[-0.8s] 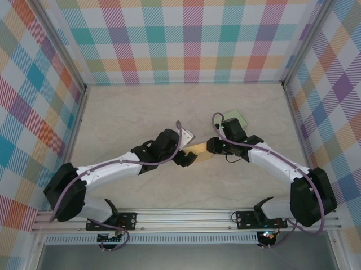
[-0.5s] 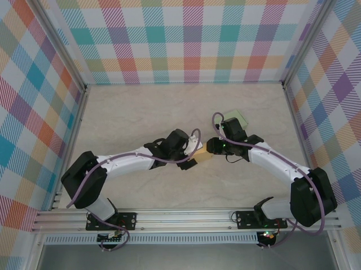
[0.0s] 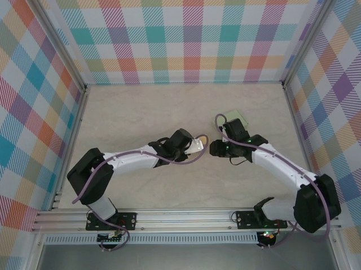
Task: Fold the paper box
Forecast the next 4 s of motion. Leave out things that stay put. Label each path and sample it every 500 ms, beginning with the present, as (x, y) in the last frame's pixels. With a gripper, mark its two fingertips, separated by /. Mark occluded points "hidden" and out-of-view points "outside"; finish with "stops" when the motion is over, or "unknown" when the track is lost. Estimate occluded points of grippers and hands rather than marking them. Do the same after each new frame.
orange paper box: (192, 146) (187, 132) stops
robot's left gripper: (185, 143)/(187, 148) (179, 130)/(180, 141) (179, 131)/(183, 151) (130, 121)/(152, 130) (104, 143)/(126, 140) (111, 142)/(131, 140) (120, 139)/(139, 140) (116, 131)/(134, 130) (116, 131)/(134, 130)
robot's right gripper: (212, 150)/(219, 150) (219, 145)/(230, 146) (219, 145)/(233, 146) (227, 137)/(248, 138) (240, 132)/(262, 134) (243, 134)/(265, 135) (245, 131)/(266, 133) (240, 132)/(259, 132) (239, 130)/(258, 130)

